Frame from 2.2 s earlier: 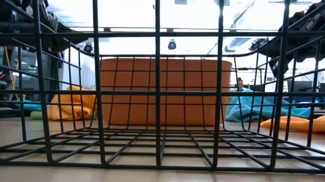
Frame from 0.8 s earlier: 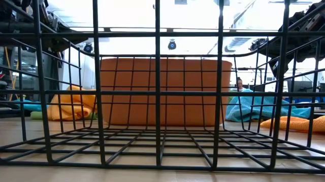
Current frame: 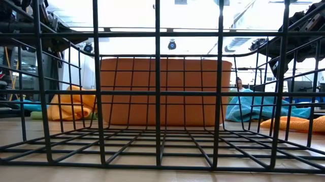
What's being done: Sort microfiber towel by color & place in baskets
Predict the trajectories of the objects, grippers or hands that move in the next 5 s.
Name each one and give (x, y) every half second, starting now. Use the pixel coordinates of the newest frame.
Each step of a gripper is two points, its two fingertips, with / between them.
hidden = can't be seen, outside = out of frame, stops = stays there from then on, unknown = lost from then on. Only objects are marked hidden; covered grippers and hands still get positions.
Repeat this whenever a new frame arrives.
light orange towel: (73, 104) (73, 104) (73, 104) (73, 104) (73, 104) (73, 104) (73, 104) (73, 104) (73, 105) (81, 76) (109, 64)
robot's left gripper: (88, 29)/(88, 29) (88, 29)/(88, 29) (88, 29)/(88, 29) (84, 13)/(84, 13) outside (75, 45)/(79, 42) (71, 75)/(80, 72) (68, 75)/(72, 73) (66, 82)/(67, 81) (83, 41)/(83, 41) outside

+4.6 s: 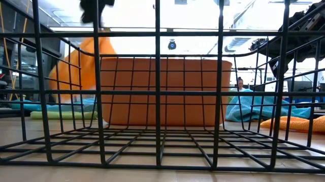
light orange towel: (83, 68) (115, 63) (147, 57) (173, 53) hidden hidden hidden hidden hidden hidden hidden
orange waffle towel: (299, 124) (299, 124) (299, 124) (299, 124) (299, 124) (299, 124) (299, 124) (299, 124) (299, 124) (299, 122) (297, 96)
robot's left gripper: (103, 22)/(103, 22) outside (163, 18)/(163, 18) (159, 32)/(159, 32) (159, 37)/(160, 33) outside outside outside outside outside outside
robot's right gripper: (256, 51)/(256, 51) (256, 51)/(256, 51) (256, 51)/(256, 51) (256, 51)/(256, 51) (256, 51)/(256, 51) (256, 51)/(256, 51) (251, 21)/(251, 21) (229, 4)/(230, 5) (286, 81)/(294, 91) (291, 125)/(300, 127) (266, 75)/(267, 75)

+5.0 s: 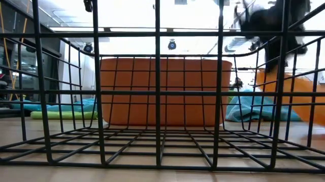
orange waffle towel: (297, 96) (249, 48) (209, 35) (175, 38) (165, 60) (171, 73) hidden hidden hidden hidden hidden
light teal towel: (262, 107) (256, 107) (253, 106) (251, 105) stops
green towel: hidden (294, 65) (292, 86) (291, 98) stops
teal waffle towel: hidden (306, 102) (294, 114) (286, 121) stops
robot's left gripper: outside outside outside outside outside outside outside (124, 18)/(126, 7) (130, 30)/(134, 18) (130, 30)/(134, 19) (128, 20)/(130, 9)
robot's right gripper: (266, 75)/(267, 75) outside outside outside (173, 32)/(173, 32) (172, 58)/(176, 61) (184, 53)/(197, 60) (235, 88)/(252, 86) (244, 104)/(260, 106) (250, 111)/(262, 111) (242, 85)/(243, 85)

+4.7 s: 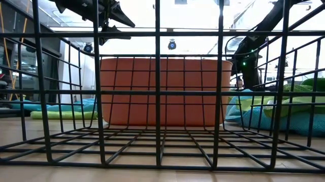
orange towel: hidden hidden hidden (198, 28) (183, 46) (169, 65) hidden hidden hidden hidden hidden
light teal towel: (251, 105) (249, 105) (247, 104) stops
robot's left gripper: (130, 30)/(134, 19) (124, 6)/outside (123, 0)/outside outside outside outside outside outside outside outside outside
robot's right gripper: (254, 111)/(256, 111) (236, 55)/(236, 55) (241, 14)/(241, 14) outside (166, 30)/(166, 30) (167, 44)/(167, 44) (162, 85)/(162, 85) (156, 87)/(157, 88) (157, 55)/(166, 65) (217, 50)/(230, 52) (229, 89)/(243, 89)

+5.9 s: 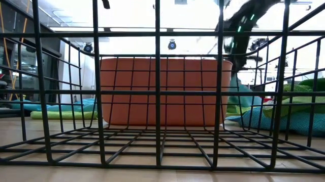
light teal towel: (239, 94) (207, 66) (175, 37) (171, 41) (174, 51) hidden hidden hidden hidden hidden hidden
robot's left gripper: outside outside outside outside outside outside outside outside outside outside (97, 62)/(104, 58)
robot's right gripper: (231, 78)/(232, 78) outside outside (173, 0)/(173, 0) (170, 18)/(170, 19) (169, 24)/(173, 31) (168, 47)/(180, 62) (173, 34)/(184, 50) (173, 40)/(185, 56) (170, 49)/(186, 63) (155, 3)/(164, 23)

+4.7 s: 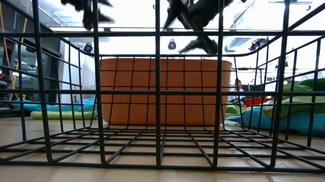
teal towel: (60, 106) (60, 106) (60, 106) (61, 105) (88, 73) (125, 37) (182, 29) (164, 41) (169, 62) (161, 63) hidden
robot's left gripper: (115, 14)/(115, 1) (88, 82)/(97, 81) (87, 97)/(96, 97) (94, 92)/(94, 92) (104, 11)/(104, 11) outside outside outside (161, 35)/(161, 35) (149, 38)/(151, 27) (142, 28)/(144, 10)
robot's right gripper: (158, 41)/(173, 57) outside/(168, 14) outside/(176, 17) outside/(178, 18) outside outside outside outside outside outside outside/(218, 7)

